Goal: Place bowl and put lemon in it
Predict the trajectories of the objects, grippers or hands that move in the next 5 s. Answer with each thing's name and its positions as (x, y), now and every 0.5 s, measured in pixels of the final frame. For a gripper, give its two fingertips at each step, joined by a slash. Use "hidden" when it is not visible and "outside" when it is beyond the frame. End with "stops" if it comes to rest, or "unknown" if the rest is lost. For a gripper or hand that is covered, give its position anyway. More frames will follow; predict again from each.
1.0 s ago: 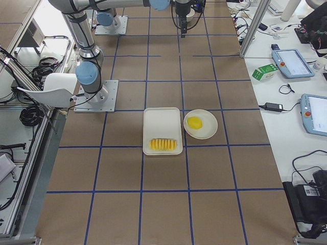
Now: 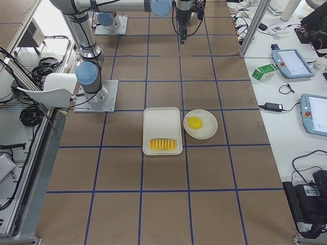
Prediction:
yellow lemon: (194, 122) (194, 122) (194, 122) (194, 122) (194, 122) (194, 122) (195, 122) (197, 117) (201, 92) (197, 75) (193, 61)
small white bowl: (185, 14) (185, 14) (185, 14) (185, 14) (185, 14) (185, 14) (185, 14) (186, 15) (186, 24) (185, 35) (183, 46)
right gripper: (182, 44)/(182, 39) (186, 80)/(187, 74) (190, 113)/(191, 107) (191, 121)/(192, 112) (192, 128)/(193, 117) (193, 133)/(193, 121) (194, 131)/(194, 121) (199, 124)/(198, 115) (204, 99)/(203, 91) (202, 82)/(201, 74) (197, 68)/(196, 60)
left gripper: outside outside outside outside outside (185, 13)/(185, 9) (185, 13)/(185, 9) (185, 12)/(185, 10) (185, 21)/(185, 19) (184, 32)/(184, 30) (183, 41)/(183, 39)

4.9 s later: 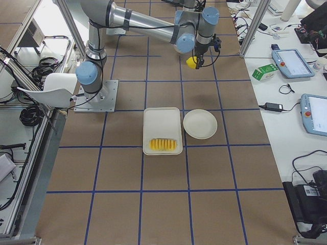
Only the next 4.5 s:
yellow lemon: (193, 62) (191, 56) (189, 50) (187, 43) (185, 46) (183, 49) stops
right gripper: (197, 68)/(197, 61) (194, 62)/(194, 54) (191, 56)/(191, 48) (188, 49)/(188, 42) (185, 50)/(185, 44) (182, 52)/(182, 46) (181, 48)/(181, 43) (182, 40)/(182, 35) (178, 36)/(178, 31) (171, 34)/(171, 29)

